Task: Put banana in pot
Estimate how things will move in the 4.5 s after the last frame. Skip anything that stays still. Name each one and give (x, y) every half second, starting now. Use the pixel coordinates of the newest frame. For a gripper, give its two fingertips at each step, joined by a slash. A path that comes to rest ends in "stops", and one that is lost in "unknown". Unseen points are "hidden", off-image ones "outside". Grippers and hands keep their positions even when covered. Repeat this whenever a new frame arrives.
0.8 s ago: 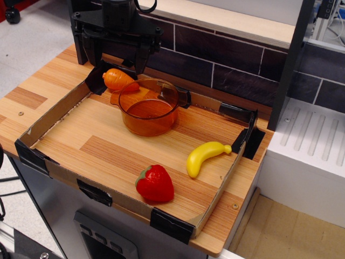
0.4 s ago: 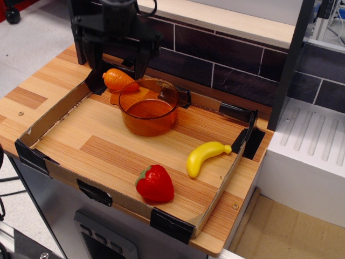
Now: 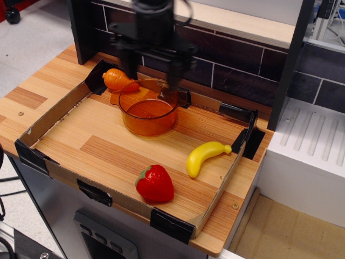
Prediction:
yellow toy banana: (205, 155) (205, 155) (205, 155) (205, 155) (208, 158) (201, 138) (177, 103) (145, 77) (138, 93) (139, 105)
black robot gripper: (131, 79)/(172, 91) (158, 98)/(196, 114) (186, 117)/(220, 137) (185, 137)/(217, 161) (192, 155)/(216, 176) (190, 139)/(208, 152) (167, 105)/(185, 115) (134, 81)/(153, 89) (124, 83)/(149, 95) (129, 64)/(165, 76)

